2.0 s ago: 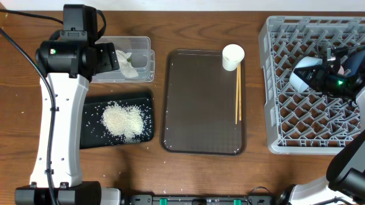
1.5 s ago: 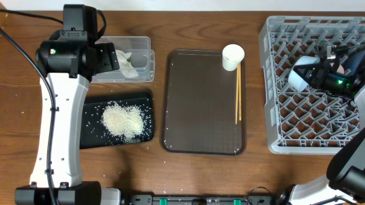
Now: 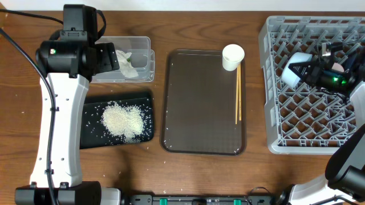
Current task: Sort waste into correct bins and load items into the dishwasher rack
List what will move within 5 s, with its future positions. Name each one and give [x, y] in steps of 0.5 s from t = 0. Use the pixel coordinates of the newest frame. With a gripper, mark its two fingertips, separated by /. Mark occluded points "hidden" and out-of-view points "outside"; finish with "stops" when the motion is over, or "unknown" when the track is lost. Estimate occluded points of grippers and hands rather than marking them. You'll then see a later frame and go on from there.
light blue bowl: [297, 70] [298, 73] [303, 75] [300, 73] [303, 72] [307, 77] [313, 85] [315, 88] [315, 88] [313, 90] [309, 95]
robot's right gripper: [289, 66]/[289, 66] [288, 71]/[289, 71] [293, 72]/[293, 72] [293, 68]/[293, 68] [292, 72]/[293, 72] [303, 82]/[304, 83] [314, 90]/[319, 94] [339, 81]/[339, 82] [327, 76]/[328, 76] [320, 84]/[320, 85] [309, 95]/[309, 95]

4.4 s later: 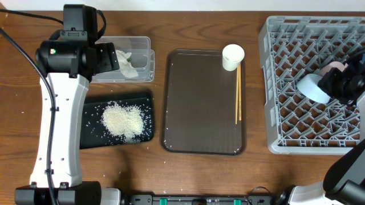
light blue bowl: [314, 88] [309, 95] stops
white cup: [233, 58] [233, 58] [233, 58] [233, 58] [233, 58] [233, 58] [233, 59] [235, 60] [276, 67] [318, 73] [350, 79]
robot's right gripper: [320, 82]/[320, 83] [310, 96]/[310, 96] [274, 62]/[291, 62] [224, 69]/[251, 65] [215, 55]/[240, 50] [212, 64]/[227, 60] [217, 64]/[225, 62] [225, 66]/[225, 66] [229, 52]/[229, 52] [301, 60]/[301, 60] [343, 74]/[343, 74]

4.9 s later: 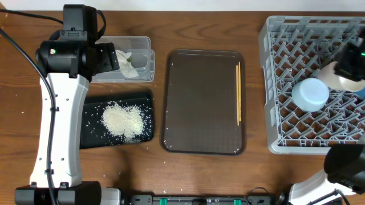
white cup: [351, 79] [349, 82] [348, 86] [344, 89] [338, 90] [339, 94] [341, 97] [349, 105] [355, 107] stops
robot's right gripper: [338, 72]/[338, 72] [349, 73]/[349, 73] [349, 88]/[349, 88] [353, 83]/[353, 83] [343, 90]/[343, 90] [342, 92]/[342, 92] [349, 100]/[349, 100] [350, 106]/[350, 107] [358, 114]/[358, 115] [364, 107]/[364, 110] [359, 90]/[362, 95]

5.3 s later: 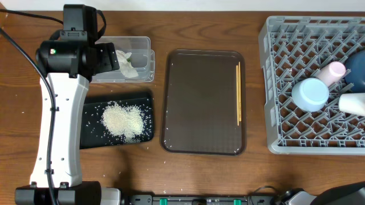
light blue bowl: [310, 95] [310, 95] [310, 95] [310, 95] [311, 94] [312, 93] [314, 94] [316, 95] [316, 94] [317, 93] [320, 92]
white cup: [355, 104] [355, 104] [355, 99] [356, 94] [350, 90] [339, 90] [338, 88] [340, 90] [339, 92] [340, 97] [342, 100]
robot's right gripper: outside outside [356, 99]/[361, 103] [363, 94]/[363, 94] [348, 83]/[348, 83] [338, 84]/[338, 84] [336, 88]/[336, 88] [336, 91]/[336, 91] [330, 93]/[330, 94] [333, 102]/[333, 103] [338, 116]/[338, 120]

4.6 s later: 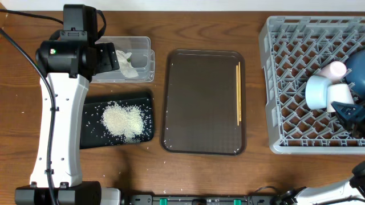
white cup: [340, 99] [342, 100] [345, 101] [345, 101] [344, 102] [343, 111] stops
robot's right gripper: [334, 105]/[334, 106] [342, 118]/[343, 122] outside outside [361, 87]/[361, 87] [364, 89]/[364, 89] [362, 87]/[362, 87] [352, 101]/[352, 101] [349, 96]/[349, 96] [338, 82]/[338, 82] [335, 87]/[335, 87]

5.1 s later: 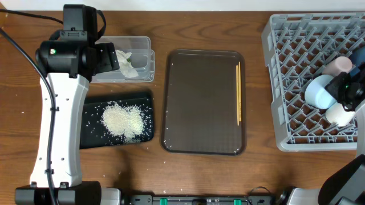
robot's right gripper: [336, 88]/[336, 88] [330, 84]/[330, 84] [318, 75]/[318, 75] [268, 71]/[271, 72] [206, 86]/[230, 85] [213, 95]/[240, 94] [212, 93]/[236, 92] [215, 97]/[237, 97] [216, 95]/[238, 95] [217, 95]/[236, 95] [225, 95]/[228, 95]

